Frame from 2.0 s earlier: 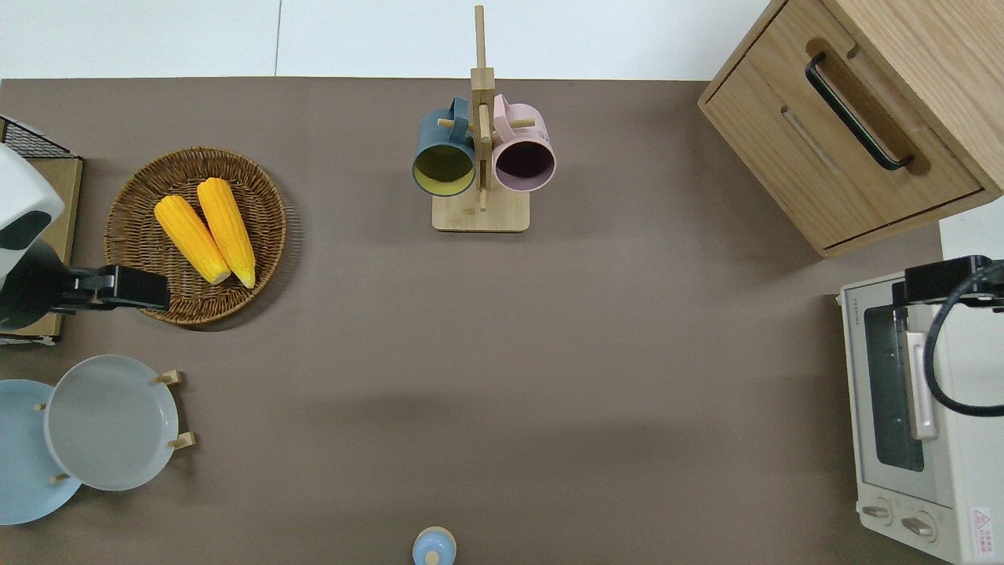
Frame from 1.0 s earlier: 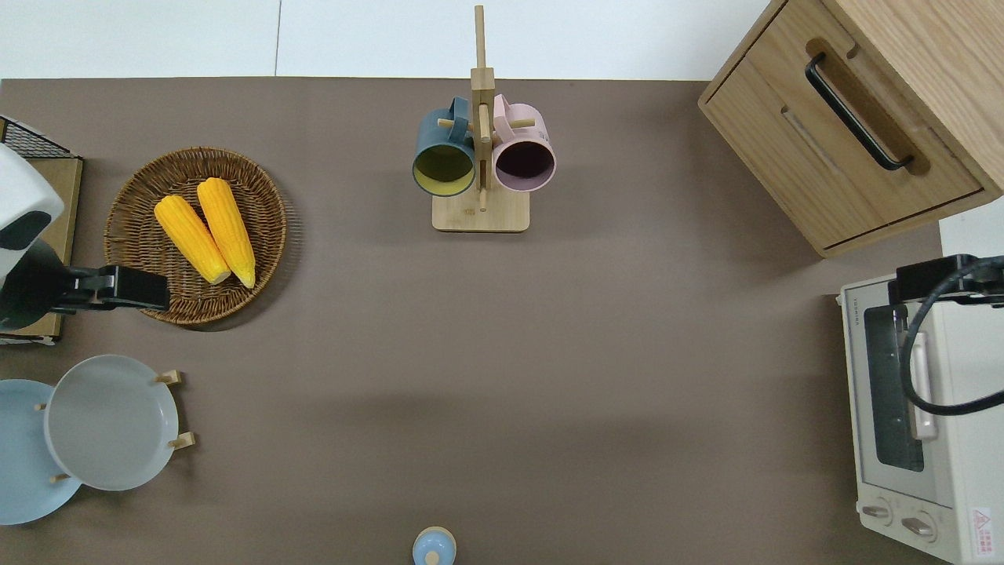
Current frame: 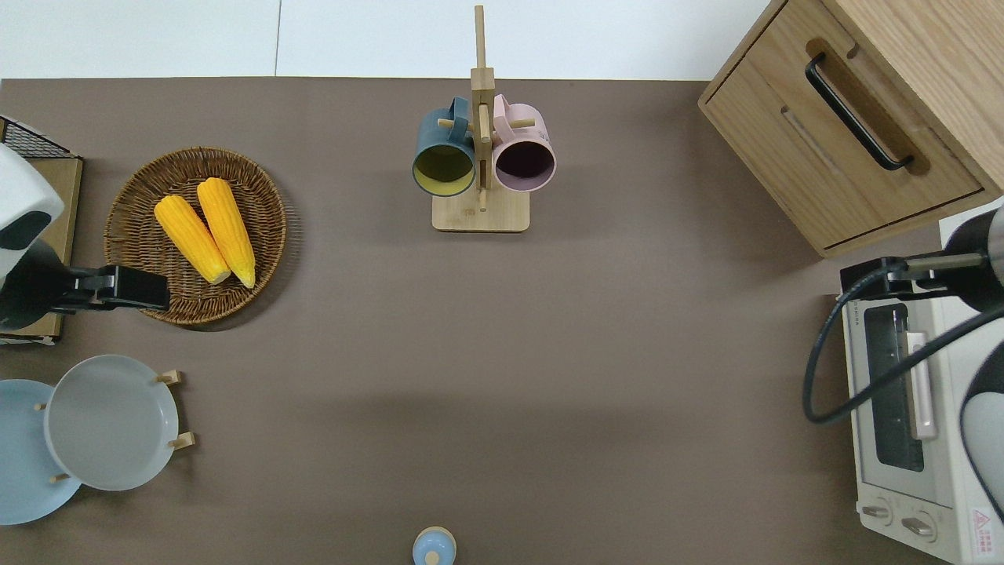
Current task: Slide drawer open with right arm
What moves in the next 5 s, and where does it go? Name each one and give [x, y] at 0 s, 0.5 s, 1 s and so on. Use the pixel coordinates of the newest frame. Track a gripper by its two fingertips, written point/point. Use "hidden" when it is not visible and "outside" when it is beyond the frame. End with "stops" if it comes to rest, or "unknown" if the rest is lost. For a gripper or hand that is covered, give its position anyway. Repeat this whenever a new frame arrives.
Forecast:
robot's right gripper: [960, 284]/[859, 290] [892, 259]/[789, 268] [896, 233]/[796, 251] [894, 230]/[796, 251] [877, 226]/[786, 252] [880, 211]/[793, 240] [879, 199]/[798, 232] [864, 186]/[792, 222] [863, 174]/[795, 212] [859, 163]/[796, 202] [844, 155]/[787, 193]

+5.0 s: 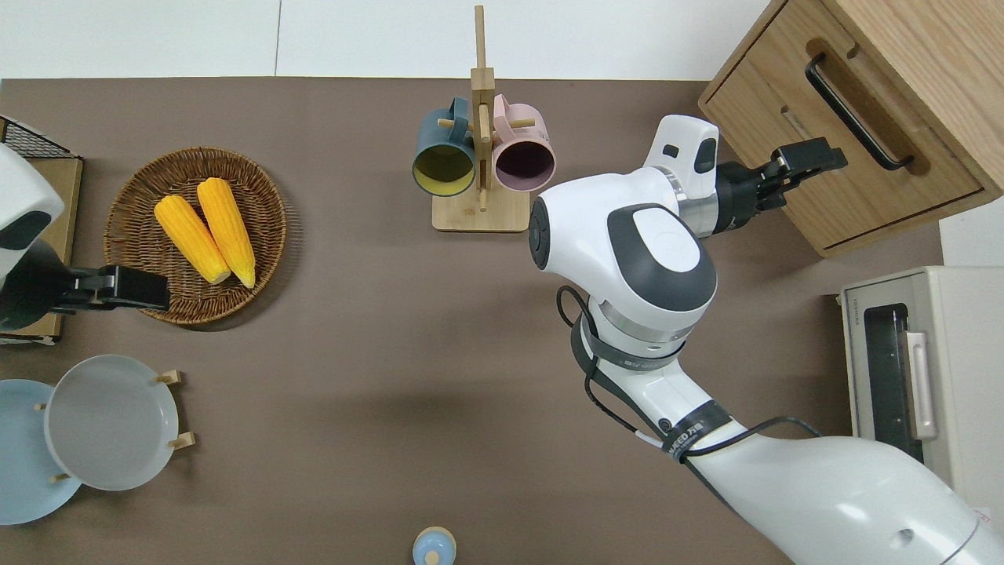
wooden drawer with black handle: [951, 55] [951, 55] [951, 55] [951, 55] [951, 55] [951, 55] [951, 55] [951, 55] [948, 57] [943, 60] [931, 69]
robot's right gripper: [844, 155]/[787, 193] [838, 147]/[783, 186] [832, 121]/[780, 162] [846, 97]/[795, 141] [845, 85]/[800, 130] [857, 77]/[813, 122] [876, 69]/[833, 113] [856, 80]/[832, 105] [848, 89]/[838, 98] [848, 89]/[838, 98] [825, 105]/[816, 114]

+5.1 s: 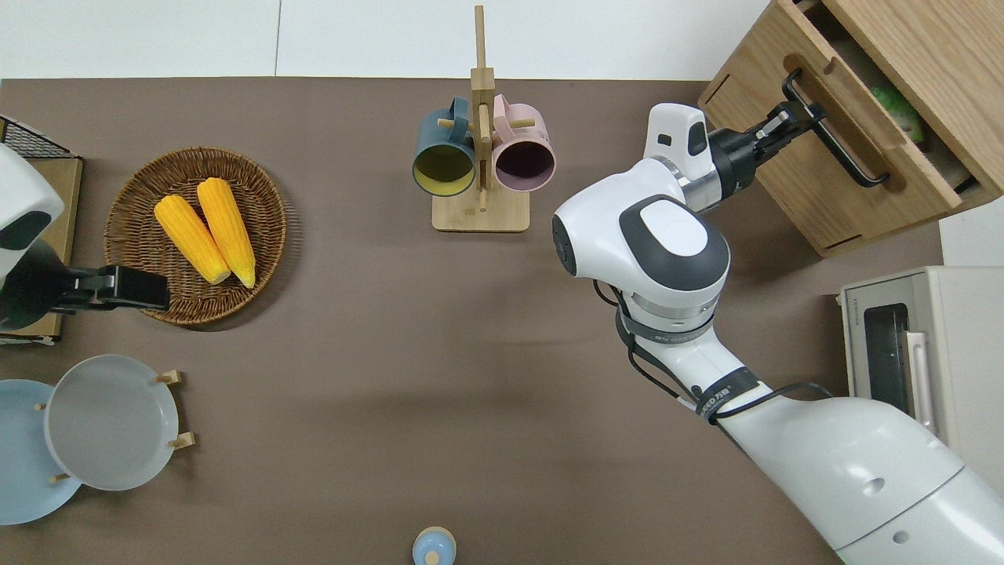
wooden drawer with black handle: [927, 72] [893, 97] [861, 120] [832, 141] [804, 161] [791, 170] stops
small green carton: [894, 115] [860, 140] [828, 164] [801, 185] [776, 206] [763, 215] stops
robot's right gripper: [820, 108]/[811, 117] [790, 130]/[782, 139] [736, 170]/[728, 178] [712, 189]/[705, 196] [687, 209]/[680, 217] [675, 220]/[668, 227] [690, 210]/[666, 239] [683, 209]/[653, 248] [657, 227]/[631, 265] [652, 250]/[616, 290] [714, 247]/[648, 294]

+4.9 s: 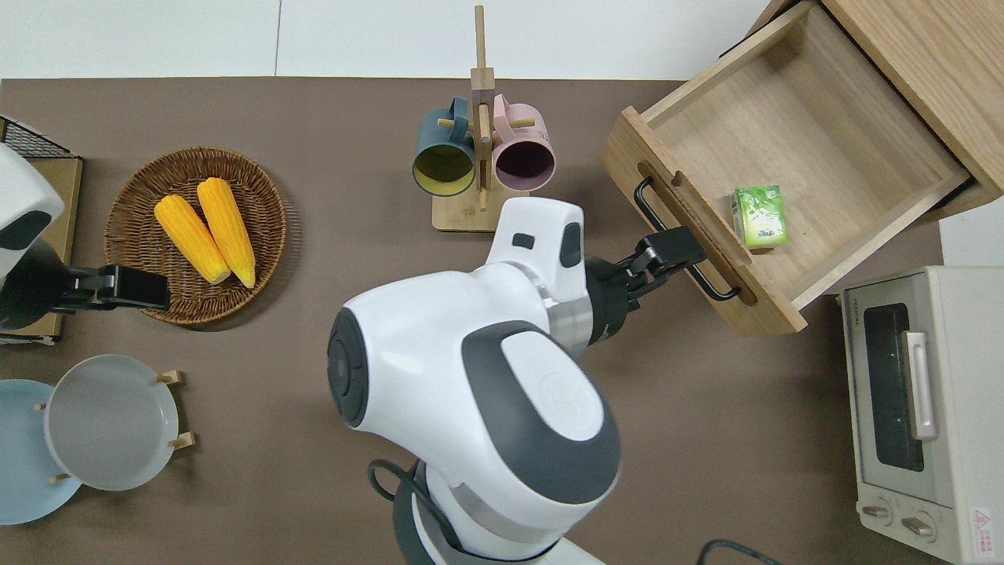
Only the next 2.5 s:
robot's right gripper: [701, 250]/[640, 297] [809, 244]/[718, 287] [938, 251]/[838, 283] [1000, 276]/[909, 287] [997, 274]/[910, 281] [968, 271]/[882, 275]

